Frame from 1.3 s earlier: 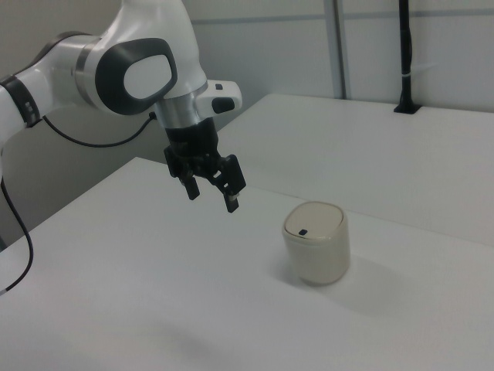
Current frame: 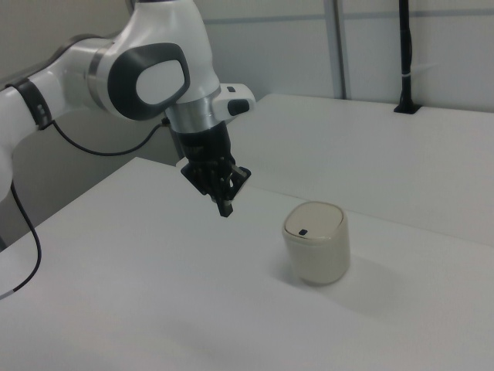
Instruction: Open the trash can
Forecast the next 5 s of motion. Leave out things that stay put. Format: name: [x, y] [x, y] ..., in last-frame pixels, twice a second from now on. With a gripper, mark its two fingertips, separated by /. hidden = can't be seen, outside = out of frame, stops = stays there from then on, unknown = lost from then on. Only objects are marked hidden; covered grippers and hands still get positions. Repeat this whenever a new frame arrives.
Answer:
cream trash can lid: [314, 220] [314, 220] [314, 220] [314, 221] [314, 221] [315, 215] [317, 203] [319, 192] stops
gripper: [228, 214]/[228, 214] [255, 214]/[254, 214] [285, 220]/[285, 220] [298, 223]/[298, 223] [305, 230]/[304, 230] [307, 228]/[306, 228] [282, 201]/[282, 201] [248, 195]/[248, 195] [232, 204]/[224, 202] [246, 210]/[217, 203] [247, 208]/[209, 199]

